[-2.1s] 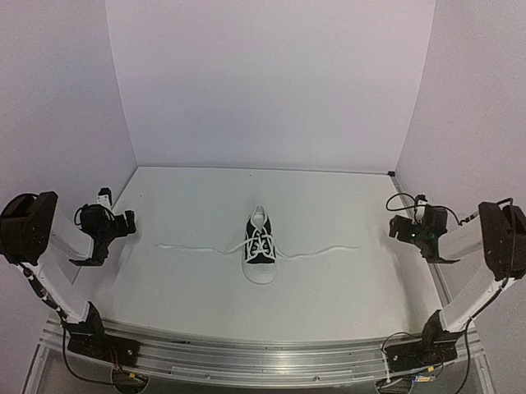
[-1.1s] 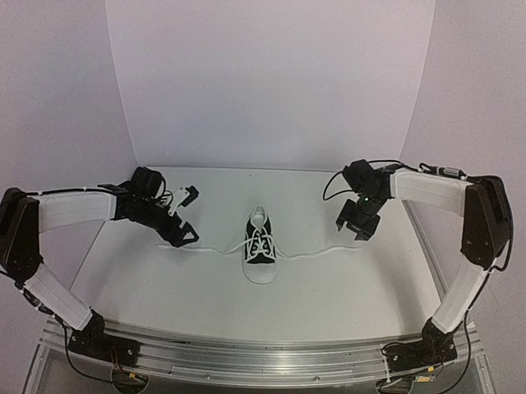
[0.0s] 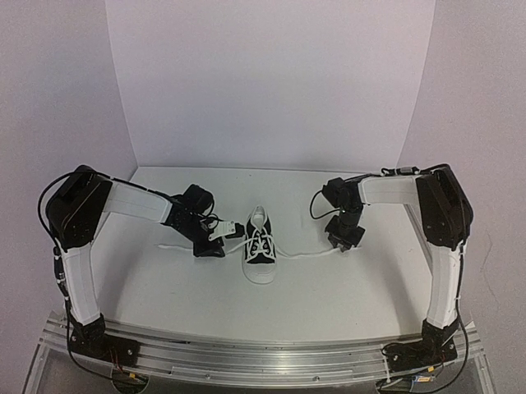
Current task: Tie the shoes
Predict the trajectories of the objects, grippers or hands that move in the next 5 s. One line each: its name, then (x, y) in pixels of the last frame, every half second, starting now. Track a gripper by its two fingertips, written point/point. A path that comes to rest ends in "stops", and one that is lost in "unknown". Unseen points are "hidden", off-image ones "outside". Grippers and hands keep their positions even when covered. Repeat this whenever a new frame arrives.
white shoelace: (259, 248) (259, 246) (255, 233) (246, 236) (245, 241) (244, 248) (245, 249) (245, 249) (245, 249) (244, 244) (242, 236)
robot's left gripper: (222, 246)/(222, 256) (223, 244)/(223, 245) (233, 222)/(233, 222) (228, 225)/(228, 225) (223, 230)/(223, 230) (223, 229)/(223, 230) (208, 228)/(209, 239) (196, 244)/(192, 259) (200, 247)/(198, 255) (206, 226)/(206, 226) (213, 191)/(213, 191)
robot's right gripper: (336, 247)/(343, 251) (337, 245)/(337, 245) (286, 158)/(287, 158) (233, 196)/(234, 196) (226, 233)/(227, 234) (230, 232)/(241, 239) (244, 206)/(258, 210) (237, 215)/(252, 215) (237, 218)/(251, 219) (235, 224)/(248, 222) (207, 242)/(219, 234)

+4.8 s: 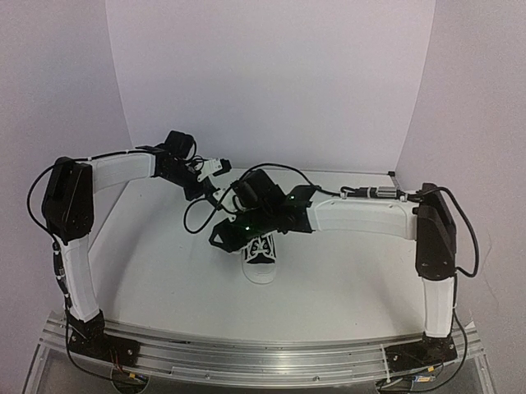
white shoelace: (242, 236) (242, 236) (242, 236) (242, 236) (242, 236) (243, 236) (243, 239) (244, 244) (245, 249) stops
robot's left gripper: (213, 192)/(213, 192) (214, 194)/(214, 194) (216, 191)/(216, 192) (217, 190)/(217, 191) (217, 190)/(217, 191) (217, 190)/(217, 191) (217, 192)/(217, 192) (207, 220)/(207, 221) (209, 235)/(211, 243) (233, 209)/(240, 218) (243, 235)/(248, 241)
robot's right gripper: (212, 241)/(224, 233) (223, 245)/(235, 238) (217, 239)/(229, 233) (224, 245)/(234, 240) (226, 252)/(234, 247) (230, 257)/(234, 255) (229, 264)/(229, 264) (223, 252)/(224, 252) (244, 252)/(244, 252) (257, 245)/(257, 245) (262, 242)/(262, 243)

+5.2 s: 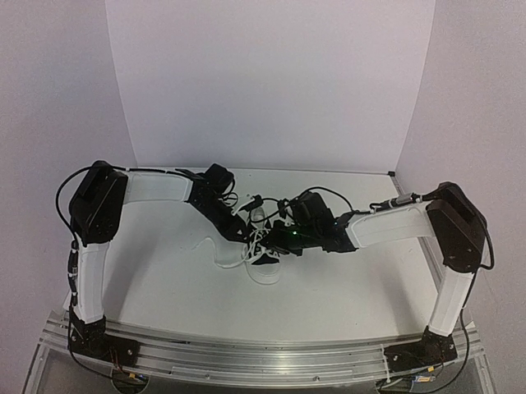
robot's left gripper: (245, 238)/(249, 242) (248, 242)/(248, 242) (248, 229)/(248, 229) (248, 225)/(248, 225) (247, 231)/(247, 231) (259, 240)/(259, 240) (261, 243)/(270, 260) (239, 217)/(241, 241) (220, 228)/(223, 246) (202, 233)/(201, 258) (202, 234)/(199, 259)
robot's right gripper: (262, 242)/(262, 243) (261, 243)/(261, 243) (261, 250)/(261, 250) (249, 235)/(251, 236) (252, 232)/(259, 236) (289, 215)/(296, 220) (295, 218)/(306, 223) (275, 189)/(285, 192) (253, 201)/(263, 201) (231, 230)/(239, 228) (242, 235)/(250, 231)

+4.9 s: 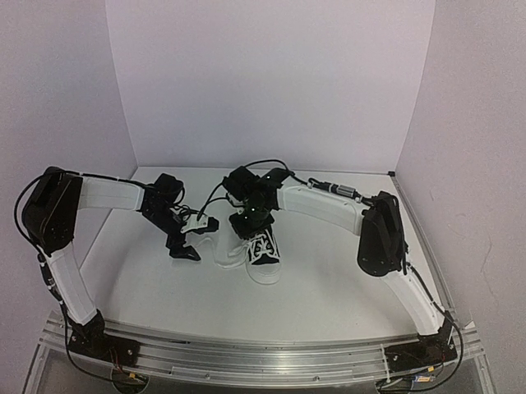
robot's left gripper: (202, 234)/(199, 259) (202, 235)/(199, 260) (201, 237)/(199, 261) (201, 239)/(198, 263) (200, 242)/(197, 265) (200, 240)/(197, 263) (194, 223)/(195, 245) (197, 217)/(195, 243) (186, 216)/(188, 240) (186, 220)/(188, 243) (186, 222)/(189, 244)
robot's right gripper: (242, 235)/(250, 231) (243, 240)/(249, 235) (242, 247)/(247, 242) (245, 248)/(247, 246) (243, 252)/(246, 248) (243, 252)/(246, 248) (230, 248)/(233, 241) (227, 236)/(231, 227) (232, 257)/(230, 247) (240, 267)/(238, 258) (242, 263)/(240, 254)

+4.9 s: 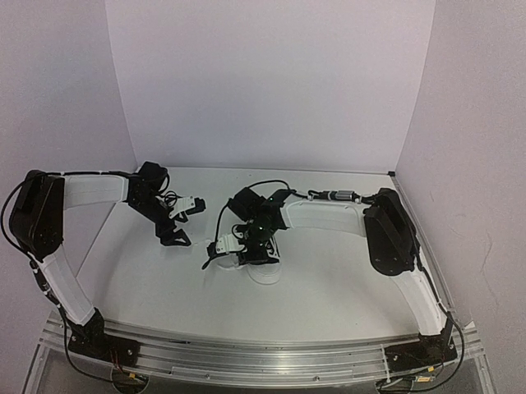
white shoelace: (245, 252) (246, 251) (246, 250) (246, 247) (248, 243) (249, 242) (249, 242) (250, 241) (249, 236) (249, 237) (251, 242)
robot's left gripper: (186, 222)/(189, 244) (185, 223)/(188, 245) (185, 224)/(188, 245) (187, 224)/(189, 246) (193, 228)/(193, 251) (213, 223)/(210, 243) (210, 238)/(202, 252) (210, 240)/(210, 240) (201, 237)/(201, 237) (199, 233)/(199, 233) (211, 235)/(211, 235)
robot's right gripper: (241, 264)/(239, 255) (243, 261)/(241, 254) (244, 257)/(244, 257) (239, 243)/(239, 243) (249, 211)/(250, 211) (249, 208)/(249, 208) (250, 207)/(250, 207) (251, 206)/(252, 206) (266, 198)/(266, 198) (279, 215)/(279, 216) (280, 231)/(284, 234)

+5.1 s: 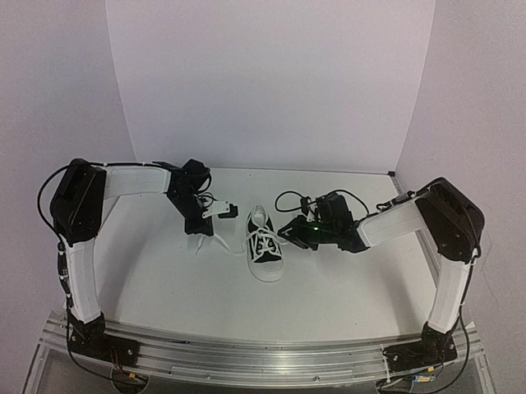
white shoelace: (251, 242) (251, 242) (251, 242) (249, 238) (246, 236) (246, 237) (246, 238) (246, 238) (246, 239) (246, 237) (246, 232)
robot's left gripper: (211, 235)/(211, 235) (211, 235)/(211, 235) (211, 235)/(211, 236) (201, 233)/(201, 233) (180, 232)/(180, 233) (178, 225)/(178, 225) (181, 224)/(181, 224) (182, 225)/(182, 225) (183, 223)/(183, 224) (183, 222)/(183, 222) (173, 213)/(173, 213)
robot's right gripper: (279, 232)/(283, 235) (278, 223)/(284, 230) (280, 233)/(280, 233) (297, 232)/(297, 232) (304, 224)/(304, 225) (306, 226)/(306, 227) (298, 221)/(314, 230) (289, 247)/(295, 229) (282, 248)/(285, 232) (286, 242)/(286, 242) (313, 228)/(313, 228)

